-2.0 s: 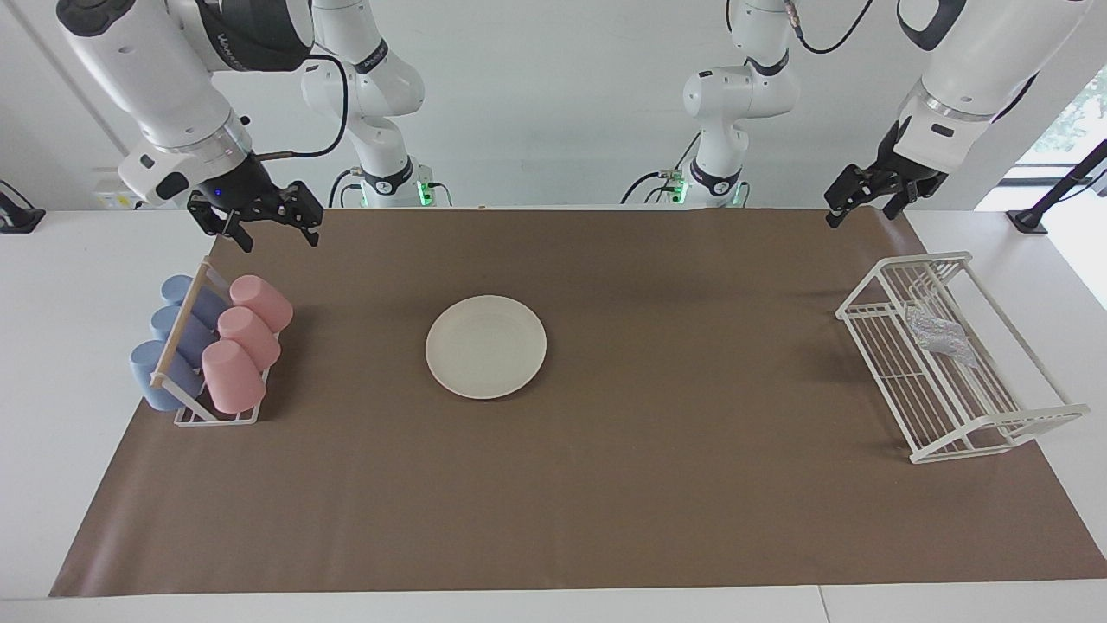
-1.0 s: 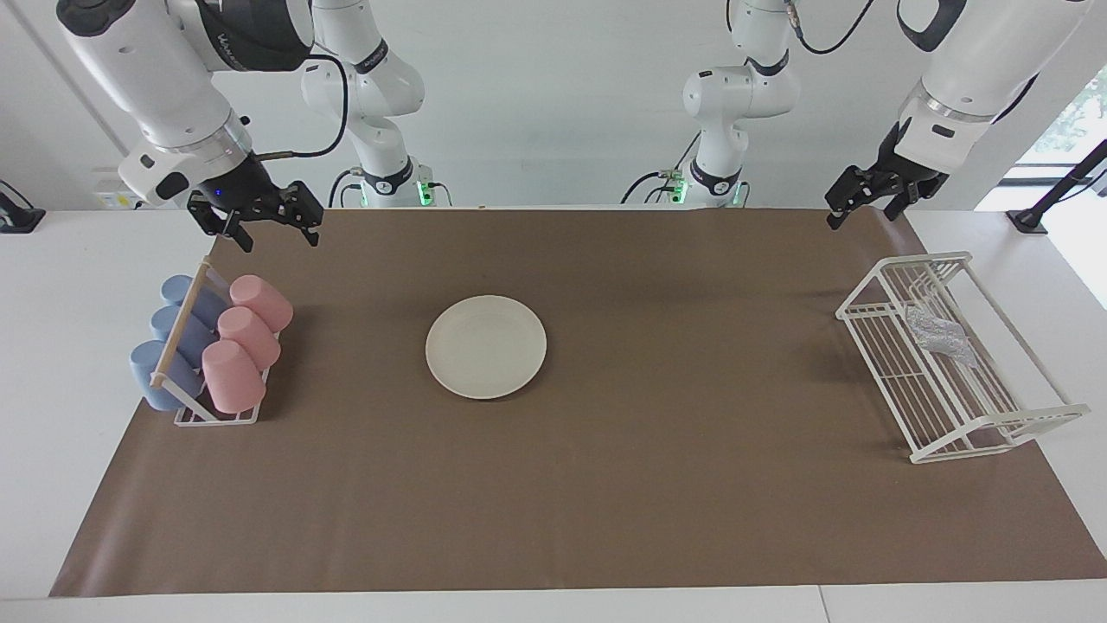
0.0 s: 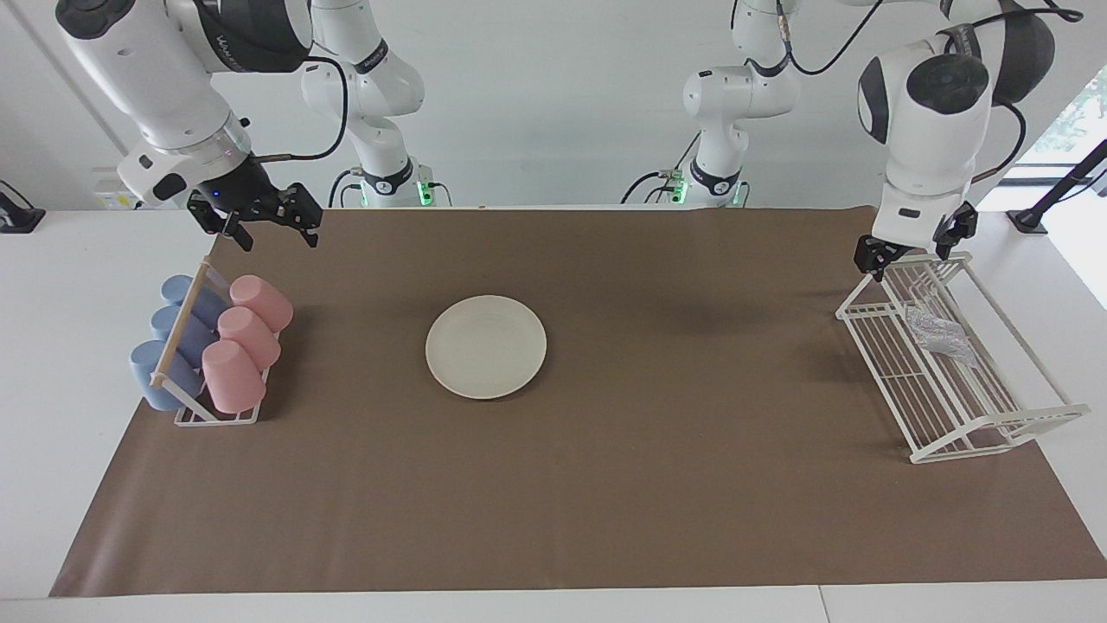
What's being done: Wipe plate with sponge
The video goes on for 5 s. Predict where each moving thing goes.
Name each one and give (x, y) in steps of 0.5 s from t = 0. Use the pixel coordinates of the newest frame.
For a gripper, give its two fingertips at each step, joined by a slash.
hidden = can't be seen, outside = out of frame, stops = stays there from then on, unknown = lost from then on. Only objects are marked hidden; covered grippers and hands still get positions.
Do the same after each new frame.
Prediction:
silvery mesh sponge: (941, 334) (941, 334) (941, 334) (950, 336) (958, 324) (839, 290) (771, 271) (704, 254) (646, 242) (620, 235) (611, 237)
robot's left gripper: (881, 298)/(940, 275) (881, 334)/(939, 315) (890, 334)/(941, 316) (920, 328)/(924, 327) (926, 308)/(929, 307) (837, 274)/(839, 273) (775, 251)/(776, 251) (695, 227)/(696, 228) (644, 215)/(645, 217) (636, 212)/(636, 214) (625, 213)/(626, 215)
robot's right gripper: (252, 245)/(312, 245) (280, 242)/(336, 249) (292, 238)/(344, 251) (296, 237)/(348, 251) (297, 236)/(348, 252) (339, 222)/(383, 246) (396, 206)/(436, 235) (410, 209)/(443, 241) (470, 200)/(496, 233) (514, 201)/(539, 234) (570, 213)/(590, 249)

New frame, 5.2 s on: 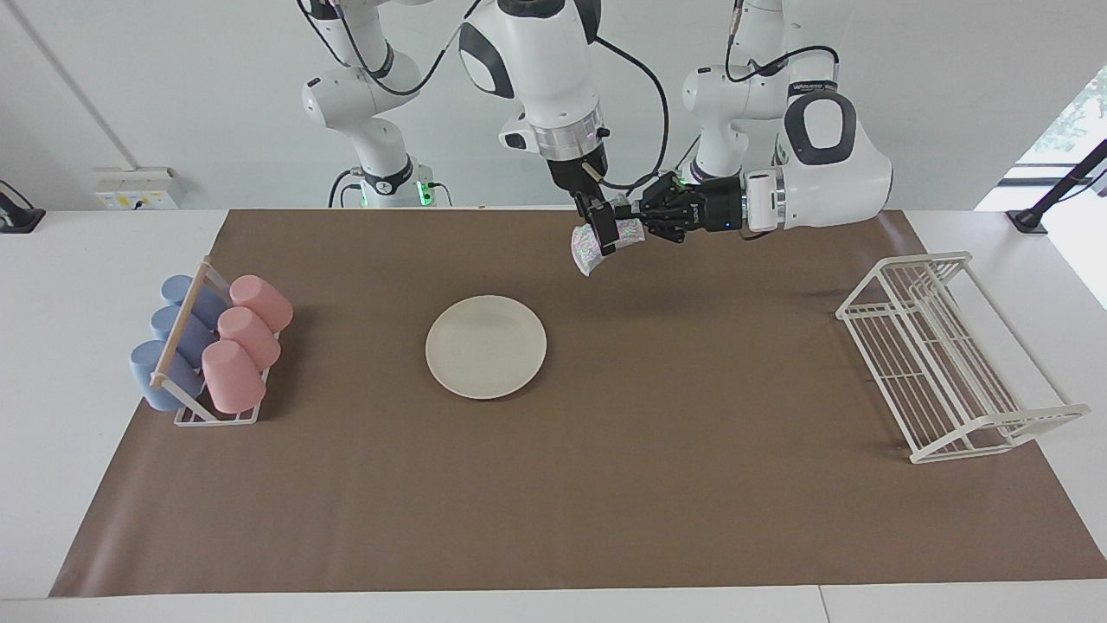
silvery mesh sponge: (605, 239) (605, 239) (605, 239) (605, 239) (605, 239) (584, 267) (531, 316) (511, 324) (498, 335) (475, 344) (484, 341)
robot's left gripper: (619, 214)/(620, 216) (620, 214)/(620, 216) (620, 214)/(621, 216) (620, 214)/(620, 216) (618, 206)/(622, 221) (633, 202)/(647, 238) (682, 231)/(708, 257) (728, 247)/(769, 262) (744, 251)/(789, 263) stops
robot's right gripper: (587, 218)/(608, 253) (594, 223)/(614, 258) (591, 224)/(610, 257) (598, 240)/(603, 247) (599, 242)/(602, 246) (581, 274)/(582, 278) (519, 325)/(520, 329) (505, 329)/(507, 333) (496, 341)/(498, 345) (467, 354)/(469, 357) (500, 342)/(501, 345)

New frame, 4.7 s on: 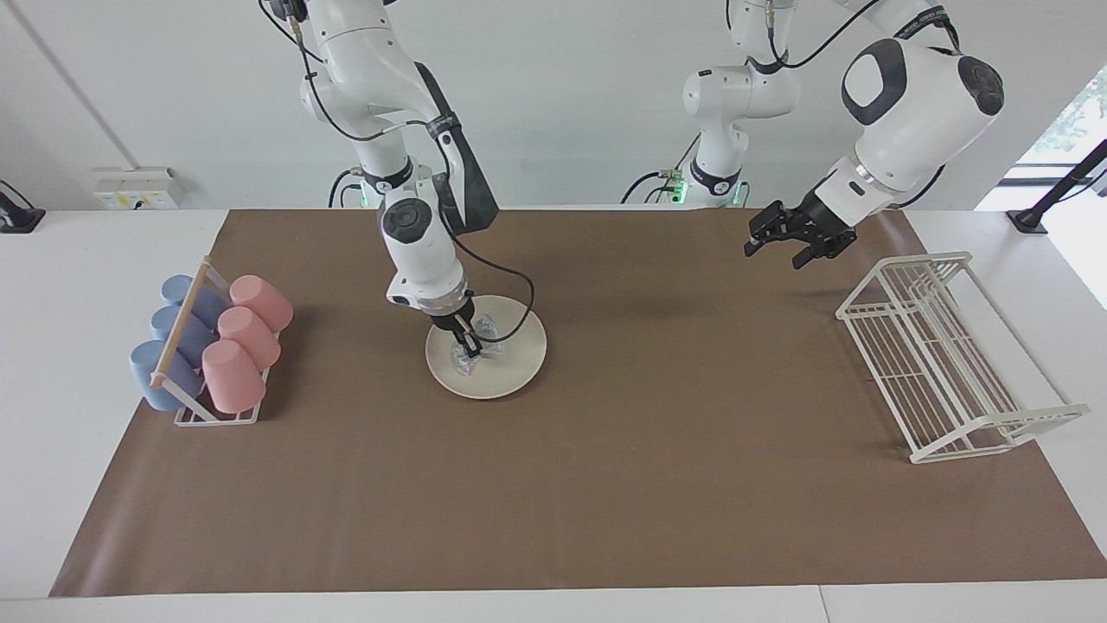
silvery mesh sponge: (474, 344) (489, 339) (494, 340) (483, 345) (471, 349) (487, 342) (519, 329) (535, 287) (587, 260) (624, 244) (628, 244)
robot's left gripper: (750, 252)/(794, 264) (751, 252)/(795, 264) (752, 253)/(796, 264) (753, 254)/(797, 264) (754, 255)/(798, 266) (754, 255)/(798, 266) (754, 256)/(798, 266) (754, 256)/(798, 266) (741, 245)/(772, 259) (696, 215)/(708, 244) (662, 210)/(673, 245)
robot's right gripper: (471, 352)/(473, 356) (515, 336)/(516, 340) (500, 344)/(502, 347) (477, 353)/(480, 356) (466, 357)/(468, 360) (488, 348)/(490, 351) (515, 335)/(517, 338) (528, 296)/(530, 300) (584, 266)/(586, 270) (619, 252)/(620, 256) (622, 252)/(623, 256)

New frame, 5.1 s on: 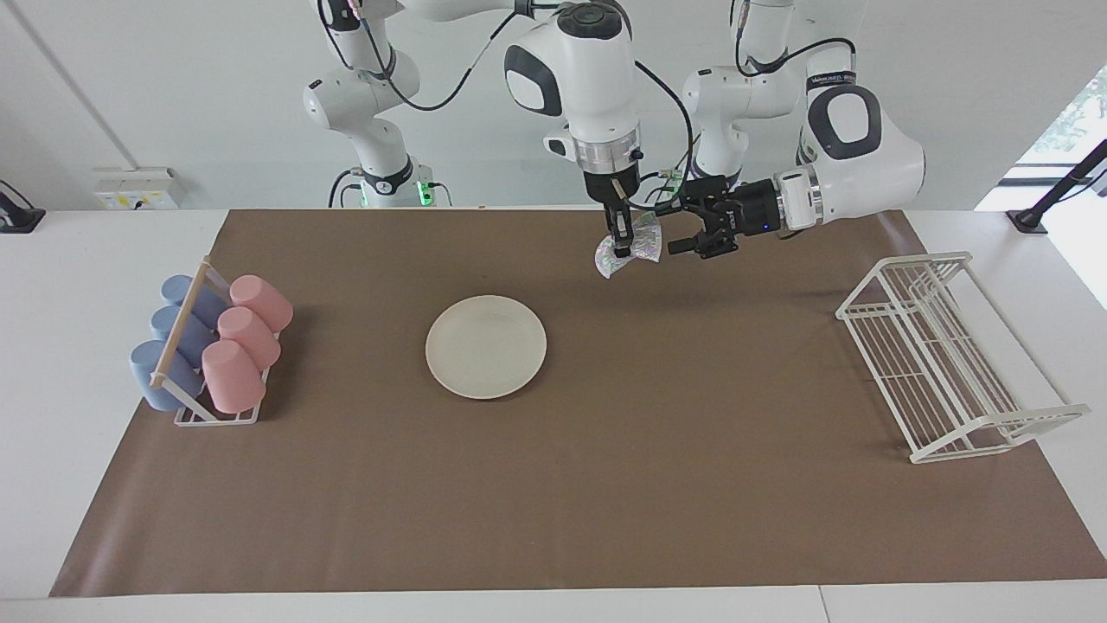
silvery mesh sponge: (628, 244) (626, 247) (623, 252) (621, 254) (631, 256) (673, 266) (750, 263) (817, 254) (937, 261) (978, 310) (973, 338)
robot's left gripper: (660, 211)/(671, 246) (651, 220)/(661, 248) (646, 237)/(646, 238) (646, 238)/(646, 239) (652, 240)/(653, 241) (695, 252)/(696, 253) (759, 249)/(760, 249) (832, 234)/(834, 234) (918, 235)/(920, 234) (950, 302)/(952, 302) (950, 327)/(952, 326)
robot's right gripper: (622, 252)/(623, 257) (620, 255)/(622, 259) (617, 258)/(618, 263) (614, 255)/(617, 269) (557, 249)/(576, 286) (453, 230)/(488, 258) (346, 231)/(398, 247) (301, 240)/(360, 243) (276, 240)/(335, 237) (276, 237)/(336, 233) (259, 237)/(320, 235)

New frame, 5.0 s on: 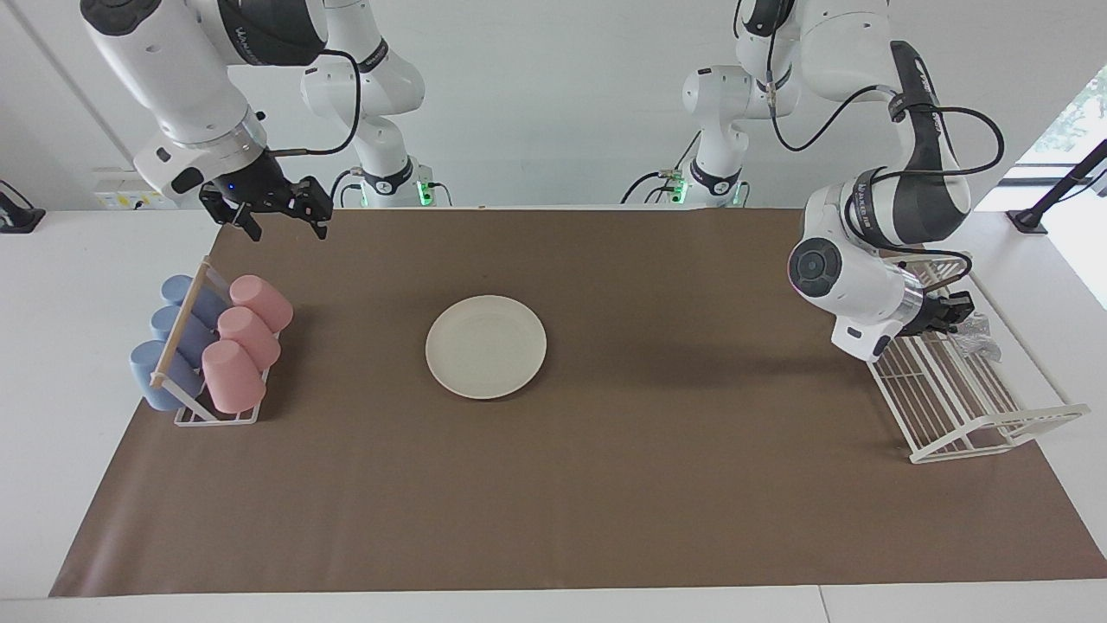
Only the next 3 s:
silvery mesh sponge: (974, 337) (961, 341) (952, 343) stops
robot's left gripper: (950, 327)/(953, 326) (938, 332)/(941, 332) (922, 340)/(936, 336) (890, 346)/(949, 327) (867, 332)/(925, 309) (861, 241)/(911, 222) (825, 208)/(877, 200)
robot's right gripper: (260, 237)/(321, 235) (251, 243)/(313, 237) (246, 242)/(309, 238) stops

